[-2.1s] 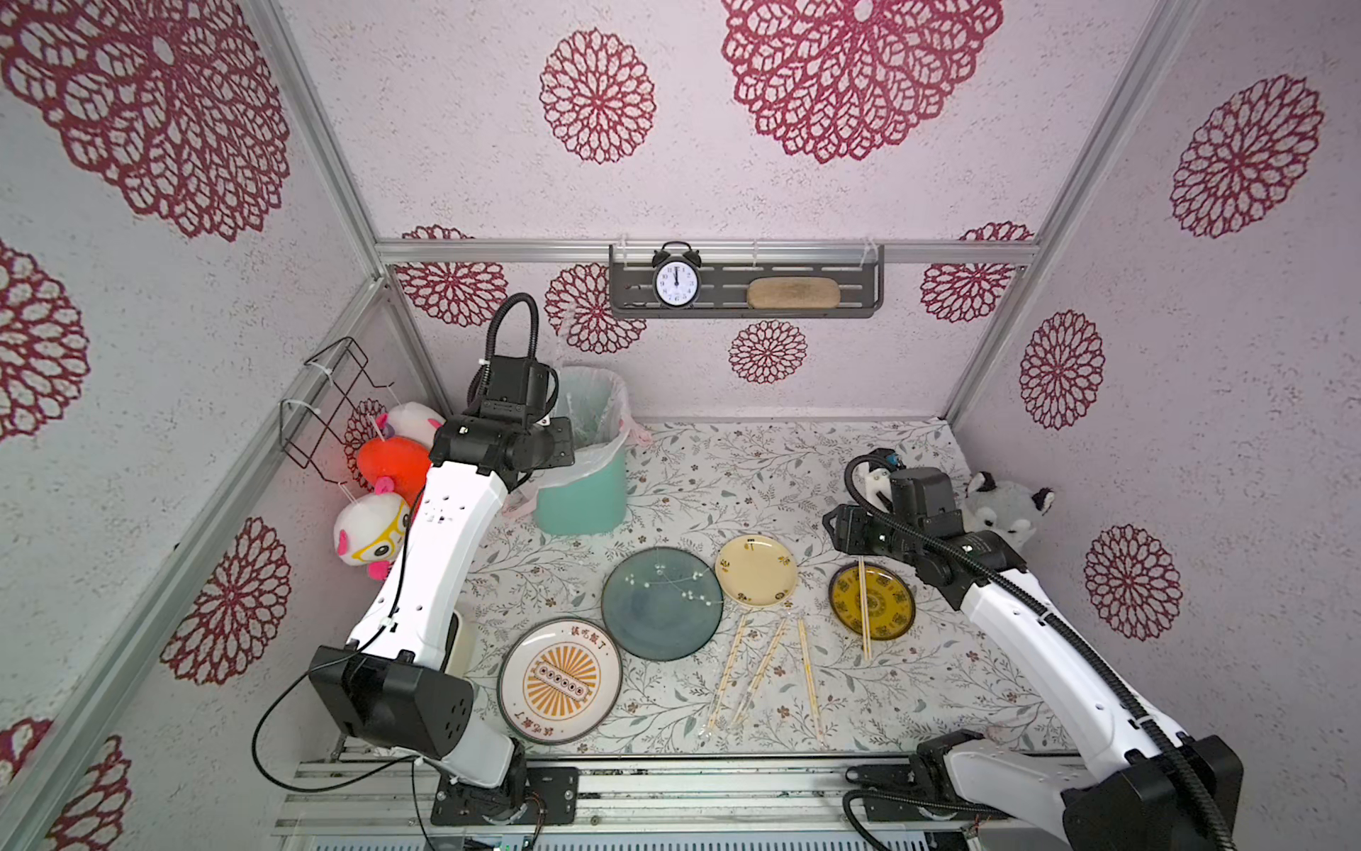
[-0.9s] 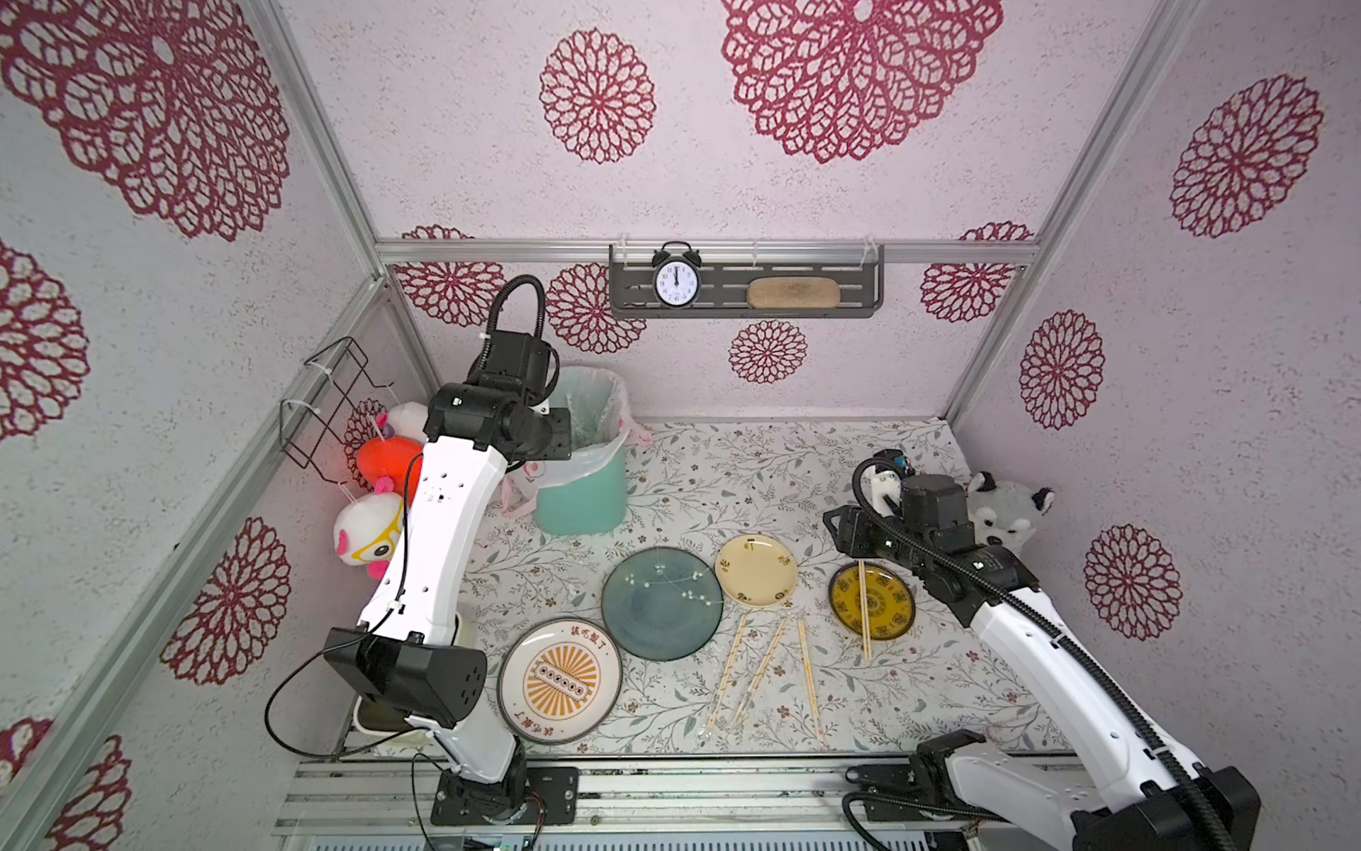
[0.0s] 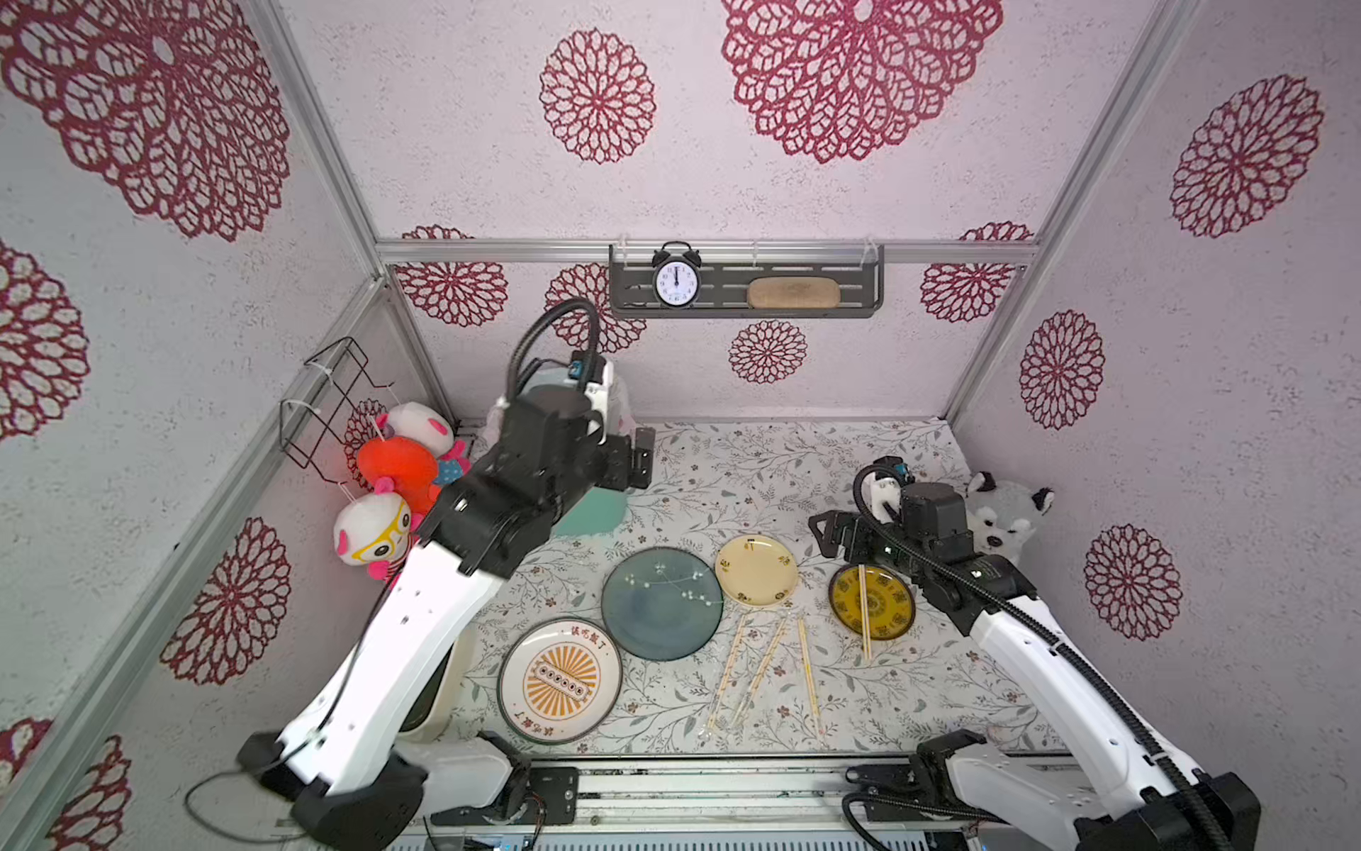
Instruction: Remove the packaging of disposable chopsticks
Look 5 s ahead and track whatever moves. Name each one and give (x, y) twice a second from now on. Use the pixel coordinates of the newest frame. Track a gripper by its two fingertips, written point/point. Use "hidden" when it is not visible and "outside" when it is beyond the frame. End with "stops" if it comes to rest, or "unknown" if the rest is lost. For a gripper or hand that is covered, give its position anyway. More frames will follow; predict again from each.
robot's left gripper: (582, 423)/(650, 434) (679, 575)/(722, 601) (713, 610)/(751, 644) (717, 607)/(756, 639) (717, 604)/(757, 637) (708, 610)/(748, 642) (705, 607)/(746, 640) (707, 608)/(749, 639) stops
robot's right gripper: (812, 521)/(859, 523) (779, 630)/(826, 622) (805, 681)/(826, 679) (800, 673)/(812, 672) (805, 678)/(822, 677) (804, 674)/(812, 673) (806, 671)/(807, 671) (812, 665)/(813, 665) (809, 678)/(830, 676) (800, 662)/(839, 659) (812, 666)/(826, 664)

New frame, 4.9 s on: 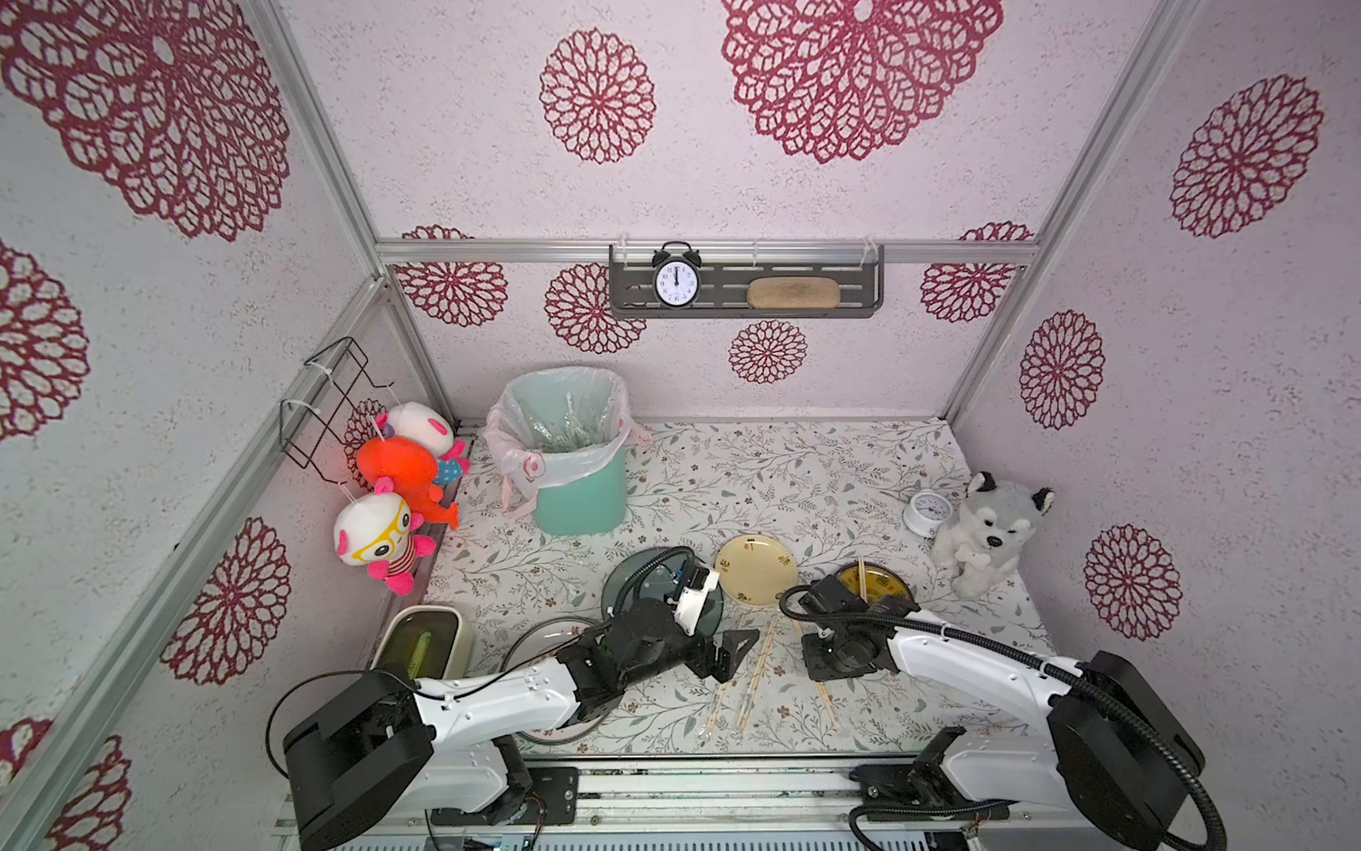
robot's left gripper: (715, 605)/(757, 635) (715, 605)/(757, 635) (713, 607)/(756, 637) (712, 608)/(755, 638) (712, 607)/(754, 638) (714, 612)/(751, 636) (757, 601)/(794, 618) (755, 602)/(791, 616) (739, 603)/(775, 618) (732, 603)/(767, 618) (763, 601)/(793, 613)

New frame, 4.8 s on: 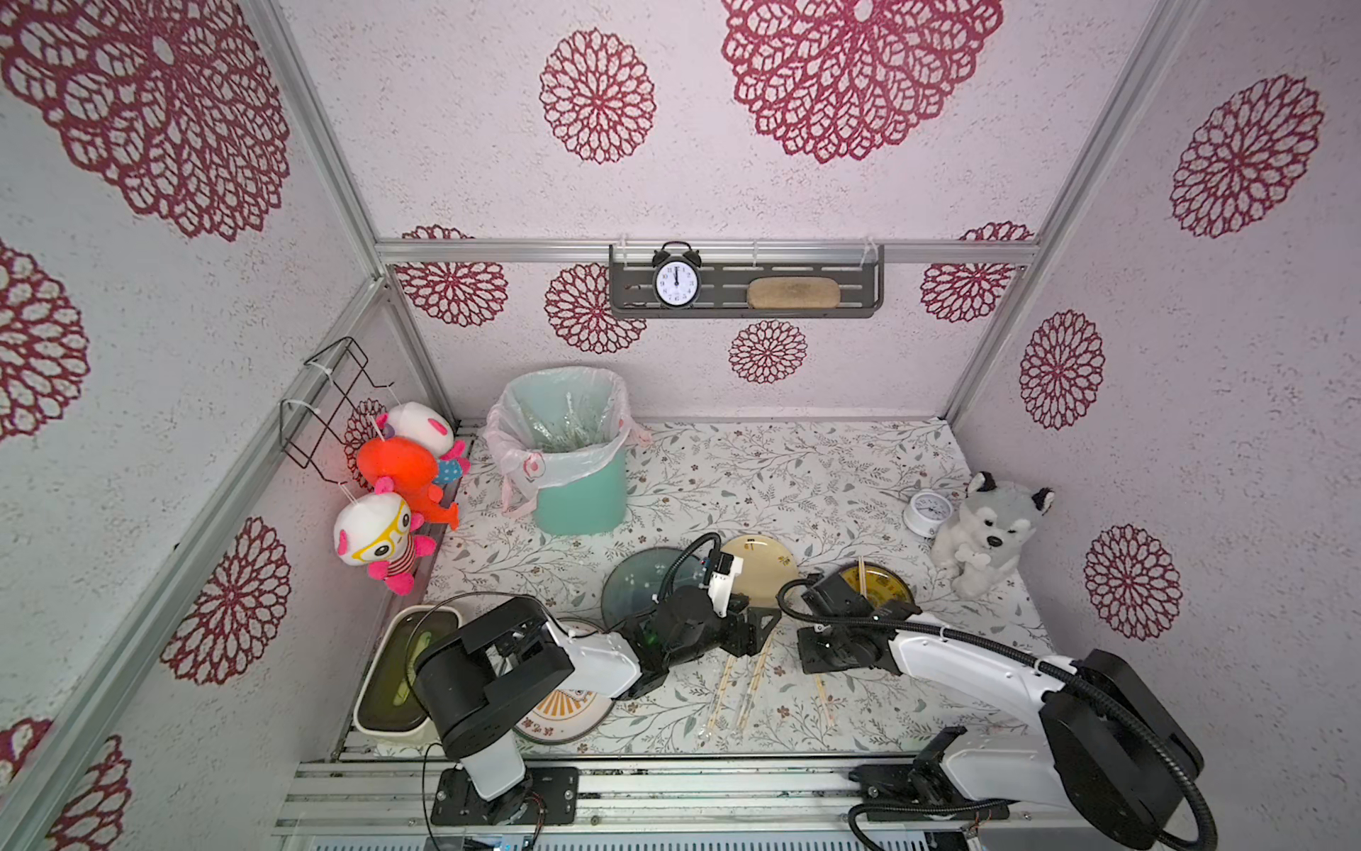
wooden chopstick pair: (819, 677) (815, 677) (799, 668) (777, 650) (763, 630) (746, 610) (751, 607) (754, 605) (752, 603) (742, 602) (736, 604)
clear plastic wrapper: (819, 679) (815, 679) (799, 669) (777, 650) (763, 630) (746, 610) (751, 607) (753, 608) (749, 610) (739, 612) (734, 614)
wrapped chopstick pair: (757, 674) (757, 674) (749, 668) (736, 657) stops
wrapped chopstick pair: (725, 672) (725, 672) (725, 672) hidden hidden (729, 640) stops
robot's left gripper: (748, 600)/(779, 614) (771, 602)/(801, 613) (792, 613)/(815, 622) (813, 617)/(815, 618) (809, 567)/(811, 569) (772, 556)/(774, 559) (794, 558)/(796, 560) (794, 556)/(796, 559) (765, 540)/(791, 580) (730, 529)/(756, 561) (741, 564)/(749, 577)
robot's right gripper: (807, 656)/(810, 655) (810, 656)/(811, 656) (806, 649)/(807, 649) (805, 648)/(807, 647) (783, 623)/(815, 608) (744, 636)/(759, 598) (728, 654)/(730, 622) (725, 636)/(726, 627) (730, 635)/(730, 634) (727, 646)/(727, 645) (715, 656)/(715, 655)

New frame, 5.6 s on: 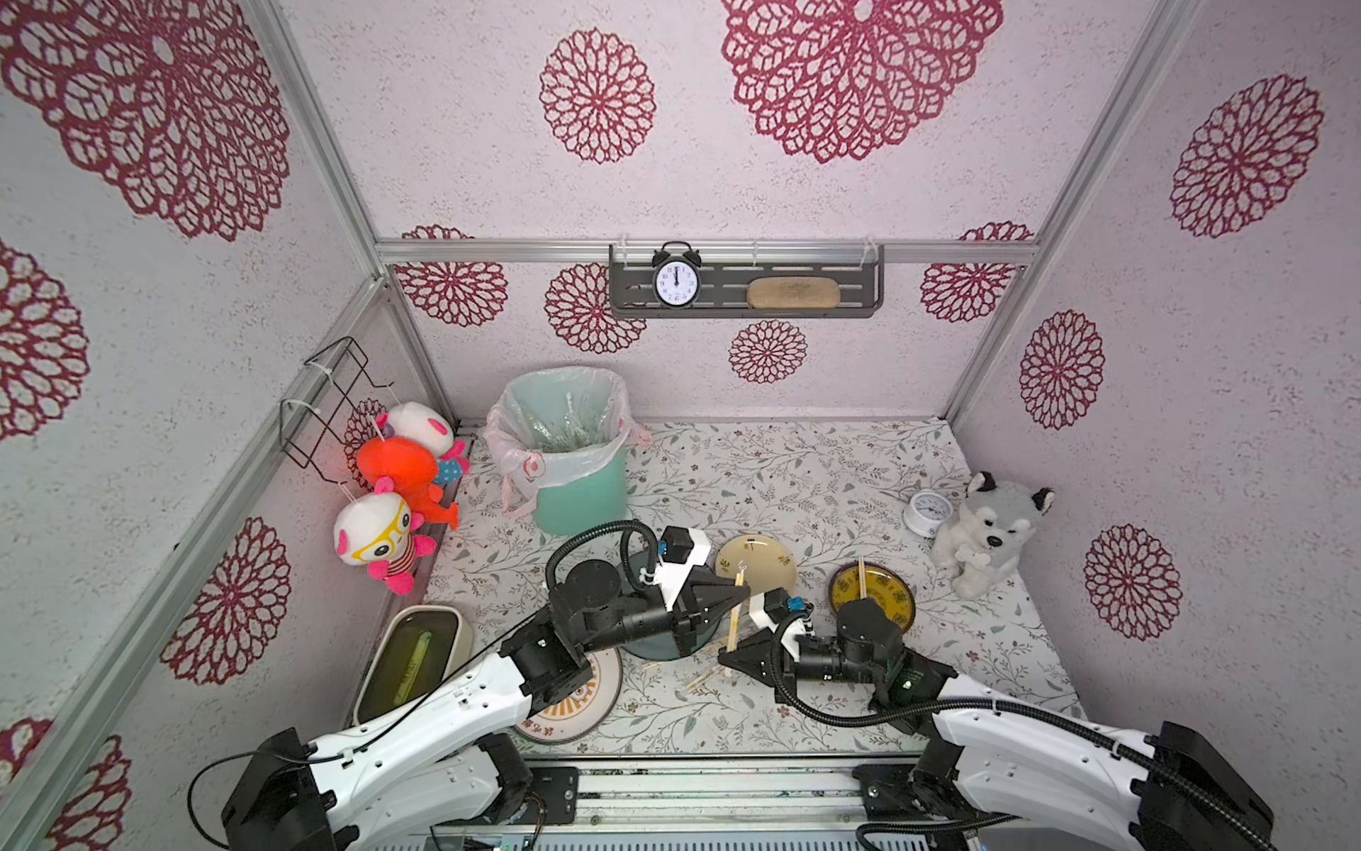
wooden chopstick pair: (736, 608) (738, 608) (740, 607) (742, 605) (743, 601) (746, 597) (751, 594) (757, 591) (757, 594) (763, 608) (762, 606)
clear plastic wrapper: (734, 617) (737, 617) (740, 617) (742, 618) (743, 623) (745, 627) (745, 623) (746, 619) (749, 619) (755, 632) (752, 637)
robot's left gripper: (744, 585)/(747, 590) (746, 602)/(748, 608) (745, 605)/(748, 610) (747, 597)/(750, 603) (754, 625)/(756, 633) (750, 597)/(762, 631) (758, 575)/(767, 611) (760, 579)/(766, 608) (765, 587)/(767, 595) (772, 611)/(773, 616) (765, 632)/(767, 638)
robot's right gripper: (719, 658)/(719, 656) (726, 668)/(726, 666) (727, 666)/(728, 665) (738, 659)/(738, 658) (734, 643)/(734, 642) (735, 638)/(735, 636) (734, 630)/(735, 628) (733, 631)/(733, 630) (733, 634)/(734, 632) (739, 650)/(740, 648) (742, 647)/(742, 646)

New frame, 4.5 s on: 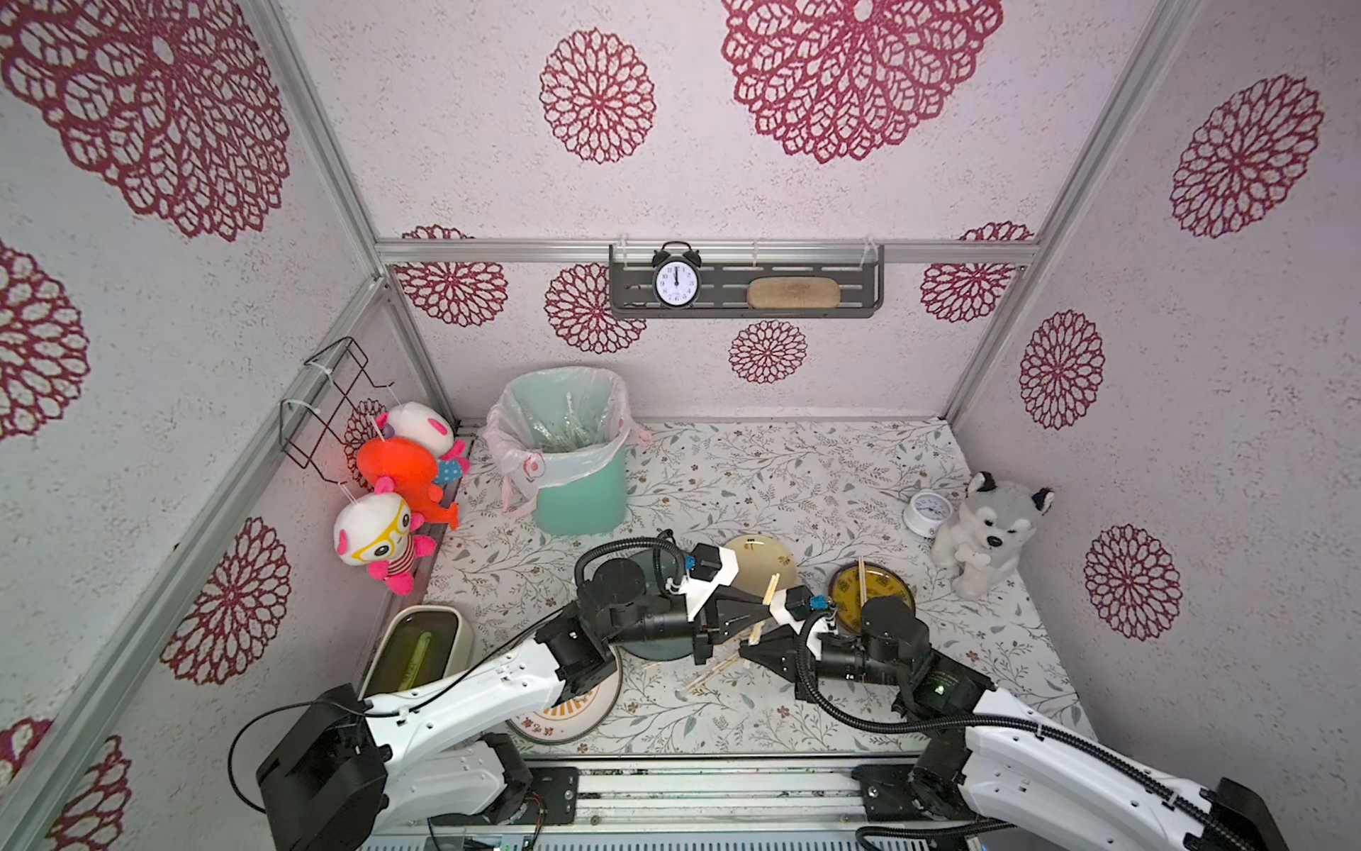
wooden chopstick pair: (763, 608) (762, 606) (758, 605) (751, 608) (746, 608) (754, 595) (762, 581) (796, 529) (783, 536) (772, 559) (769, 572)
clear plastic wrapper: (755, 632) (752, 637) (748, 641) (741, 643) (736, 644) (736, 644) (736, 643) (719, 629) (643, 557) (634, 544) (642, 546)
robot's left gripper: (772, 611)/(773, 616) (765, 632)/(767, 638) (758, 630)/(759, 635) (743, 634)/(744, 638) (741, 645)/(742, 649) (740, 641)/(743, 653) (736, 661)/(736, 662) (723, 664)/(724, 666) (663, 576)/(664, 577) stops
robot's right gripper: (739, 650)/(740, 648) (742, 647)/(742, 646) (739, 650)/(740, 642) (749, 644)/(760, 601) (732, 622)/(735, 607) (737, 612)/(737, 610) (750, 584)/(750, 582) (790, 514)/(790, 512) (779, 489)/(780, 489) (759, 547)/(760, 546) (757, 556)/(759, 555)

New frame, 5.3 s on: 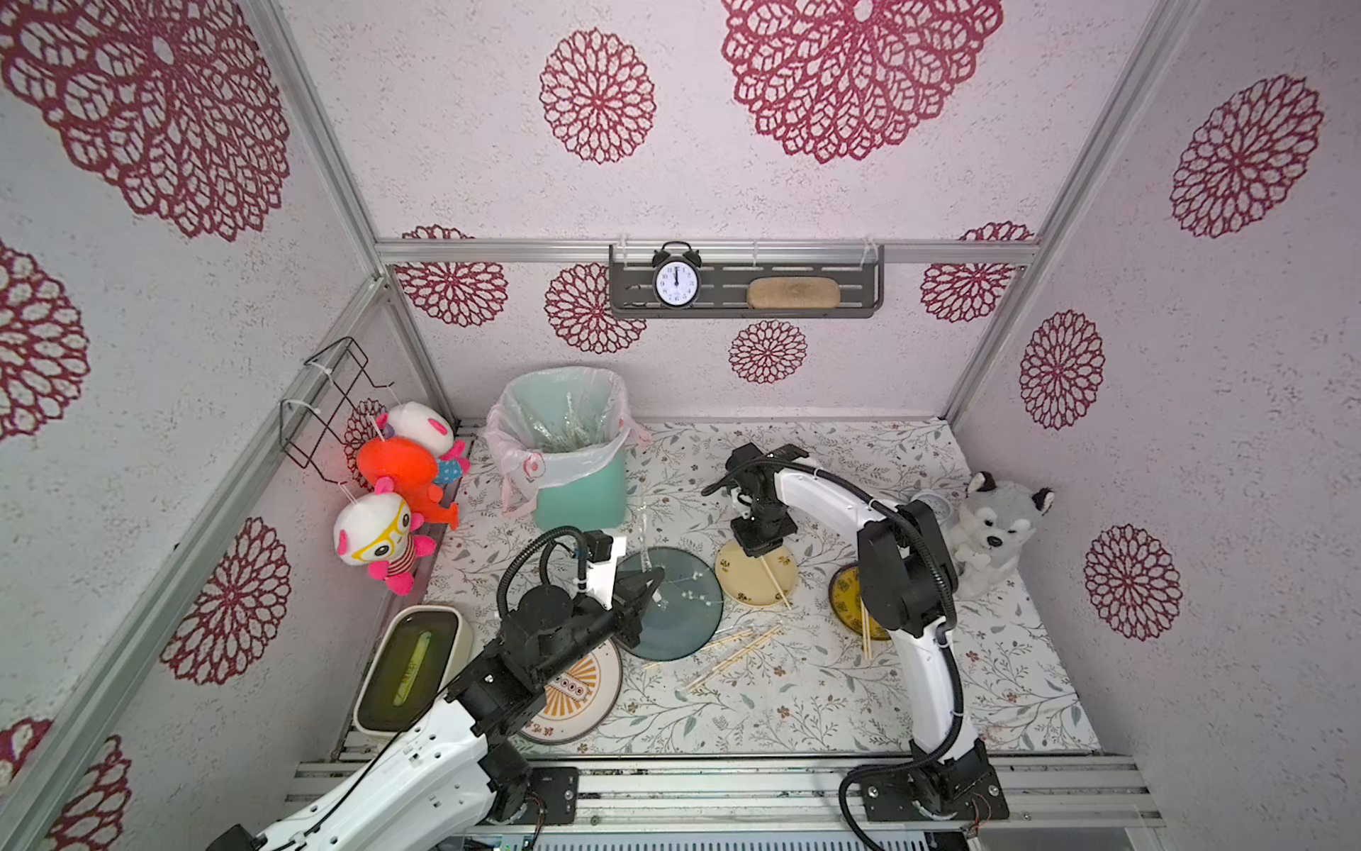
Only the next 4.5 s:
clear plastic wrapper: (644, 545) (642, 545) (614, 495) (587, 445) (571, 416) stops
robot's left gripper: (660, 571)/(661, 572) (659, 572)/(660, 572) (650, 569)/(652, 569) (581, 453)/(583, 453) (551, 400)/(553, 400) (541, 426)/(573, 425) (509, 414)/(572, 412) (607, 541)/(666, 555) (673, 660)/(689, 669) (700, 668)/(726, 683)
robot's right gripper: (757, 553)/(758, 552) (754, 558)/(760, 556) (750, 555)/(762, 551) (746, 517)/(768, 509) (760, 517)/(784, 508) (757, 512)/(781, 503) (745, 516)/(789, 499) (760, 564)/(805, 549) (738, 673)/(789, 653) (741, 680)/(792, 665)

